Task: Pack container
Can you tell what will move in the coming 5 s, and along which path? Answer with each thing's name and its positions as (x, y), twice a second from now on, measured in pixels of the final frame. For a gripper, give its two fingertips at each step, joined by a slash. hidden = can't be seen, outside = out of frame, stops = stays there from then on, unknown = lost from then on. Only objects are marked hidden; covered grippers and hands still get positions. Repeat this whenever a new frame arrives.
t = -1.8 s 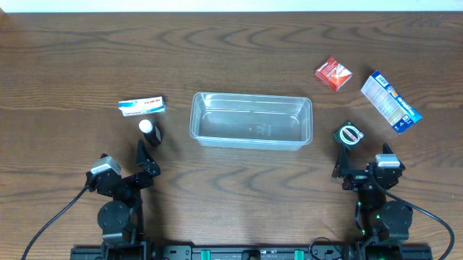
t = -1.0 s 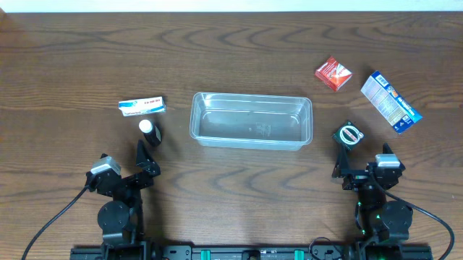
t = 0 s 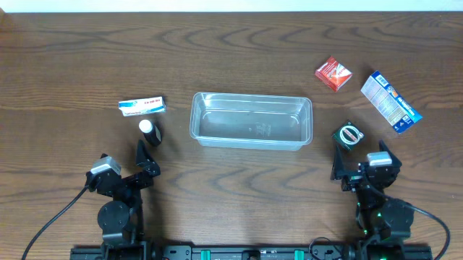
blue and white Kool Fever box: (391, 102) (391, 102) (391, 102) (391, 102) (391, 102) (391, 102) (391, 102) (387, 104) (387, 107) (323, 55) (305, 75)
robot's right gripper: (337, 146)/(378, 141) (358, 95)/(401, 92) (357, 78)/(395, 77) (373, 91)/(409, 91) (373, 99)/(407, 97) (388, 94)/(400, 92) (384, 95)/(402, 93) (378, 102)/(394, 100) (388, 103)/(388, 103) (327, 57)/(327, 57) (280, 101)/(280, 101)

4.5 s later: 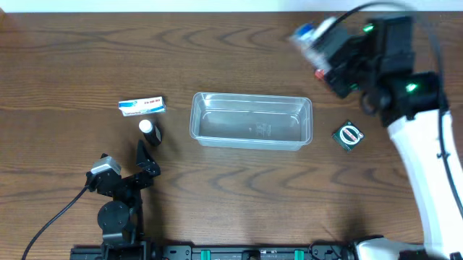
blue and white Kool Fever box: (323, 55) (305, 75) (287, 95) (268, 115) (267, 114) (268, 120) (269, 126) (271, 134) (272, 137) (273, 138) (272, 119)
robot's right gripper: (327, 57)/(327, 57) (280, 101)/(280, 101) (274, 113)/(274, 113) (268, 112)/(268, 112) (266, 112)/(266, 112) (270, 123)/(270, 119) (268, 133)/(269, 126) (267, 135)/(268, 128) (268, 132)/(268, 130) (270, 133)/(270, 131) (269, 114)/(269, 114)

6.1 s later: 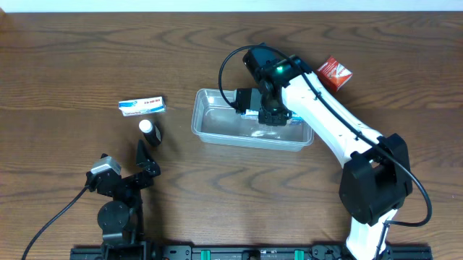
blue and white Kool Fever box: (273, 116) (271, 122) stops
robot's right gripper: (270, 118)/(271, 110) (267, 133)/(268, 122) (248, 124)/(260, 95) (256, 77)/(290, 58) (335, 45)/(373, 50) (330, 39)/(366, 34) (330, 71)/(358, 55) (327, 78)/(349, 58) (323, 83)/(342, 64) (325, 82)/(339, 68) (324, 82)/(339, 70)

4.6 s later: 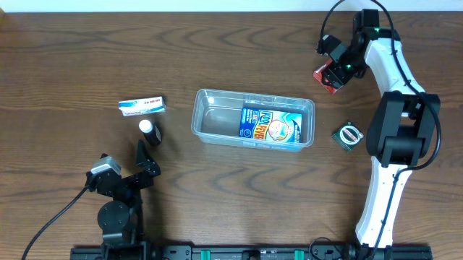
small red box: (331, 76) (331, 77) (331, 77) (329, 76) (305, 35) (221, 82) (220, 101) (219, 109) (217, 111) stops
robot's right gripper: (325, 82)/(339, 68) (324, 82)/(339, 71) (325, 80)/(337, 74) (321, 75)/(337, 71) (297, 34)/(308, 33) (216, 83)/(228, 78) (209, 105)/(224, 103) (214, 107)/(227, 108) (215, 110)/(227, 112) (208, 114)/(220, 115) (203, 112)/(219, 114)

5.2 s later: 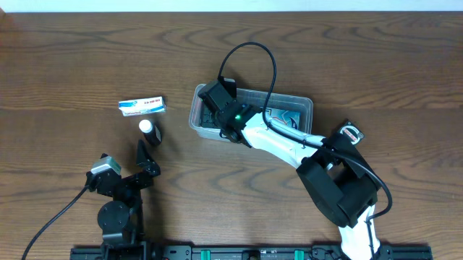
small red box: (213, 112) hidden hidden (210, 121) stops
robot's right gripper: (202, 112)/(220, 114) (198, 112)/(219, 115) (199, 114)/(221, 115) (208, 124)/(232, 122) (209, 123)/(235, 119) (248, 106)/(286, 102) (337, 115)/(373, 135) (348, 116)/(374, 141) (342, 123)/(366, 148) (339, 130)/(361, 153) (341, 126)/(360, 148)

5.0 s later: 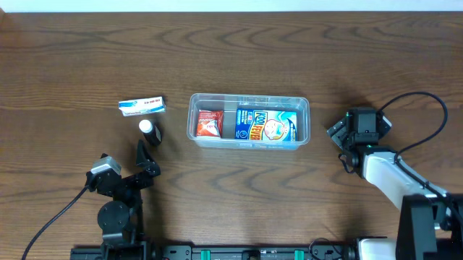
small dark green box with white ring: hidden hidden hidden hidden (249, 105) (241, 105) (231, 106) (222, 108) (212, 115) (210, 117) (209, 118)
robot's right gripper: (341, 126)/(360, 148) (343, 129)/(356, 142) (338, 132)/(352, 144) (329, 85)/(343, 92) (251, 100)/(265, 100) (241, 110)/(256, 110) (239, 93)/(257, 91) (212, 111)/(230, 108) (203, 117)/(221, 114) stops

